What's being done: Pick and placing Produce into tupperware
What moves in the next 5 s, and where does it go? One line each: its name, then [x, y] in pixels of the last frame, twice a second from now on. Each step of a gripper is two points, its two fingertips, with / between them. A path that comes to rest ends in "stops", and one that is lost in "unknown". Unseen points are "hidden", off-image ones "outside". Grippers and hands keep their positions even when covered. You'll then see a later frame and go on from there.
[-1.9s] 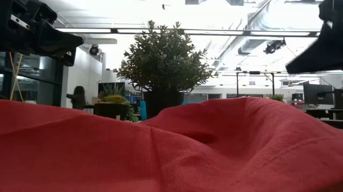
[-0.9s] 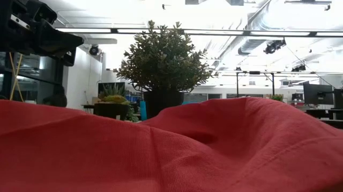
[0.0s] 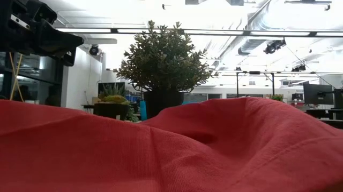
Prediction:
robot's right gripper: outside [229, 0]/[230, 2] [210, 23]/[211, 24] [194, 44]/[195, 46] [183, 68]/[184, 69] [173, 85]/[174, 86] [173, 89]/[175, 91] [171, 87]/[173, 89] [171, 87]/[174, 90] [182, 67]/[185, 70] [213, 36]/[216, 38]

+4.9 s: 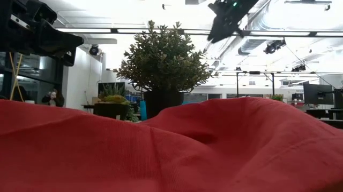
robot's right gripper: [207, 42]/[210, 44] [236, 17]/[239, 20] [253, 16]/[257, 21] [280, 9]/[283, 18] [301, 19]/[303, 25] [339, 40]/[341, 45] outside [340, 117]/outside outside [342, 98]/outside [320, 93]/[323, 93]

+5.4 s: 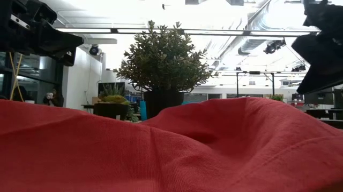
robot's right gripper: [300, 91]/[304, 91] [295, 100]/[299, 99] [271, 102]/[276, 102] [272, 101]/[277, 101] [318, 109]/[323, 108] [327, 96]/[338, 94] [325, 112]/[337, 110] [312, 122]/[323, 120] [305, 125]/[316, 124] [309, 128]/[321, 127] [312, 127]/[319, 127]

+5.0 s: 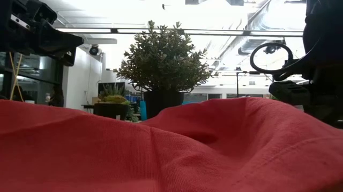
robot's right gripper: [312, 127]/[319, 127] [311, 127]/[318, 127] [309, 125]/[313, 125] [293, 106]/[297, 106] [290, 75]/[293, 76] [273, 20]/[276, 22] outside outside [183, 2]/[184, 3] [175, 13]/[177, 15] [172, 43]/[173, 44]

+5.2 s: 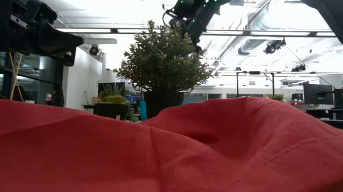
robot's right gripper: [174, 58]/[175, 59] [170, 75]/[171, 76] [168, 88]/[169, 89] [168, 90]/[169, 90] [169, 90]/[170, 91] [169, 90]/[172, 92] [169, 88]/[172, 90] [179, 39]/[181, 42] outside outside outside

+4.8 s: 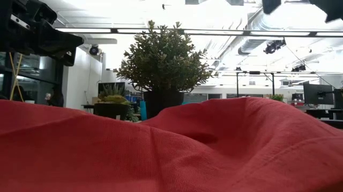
robot's right gripper: outside outside outside [282, 7]/[274, 13] [282, 32]/[276, 37] [281, 39]/[275, 44] stops

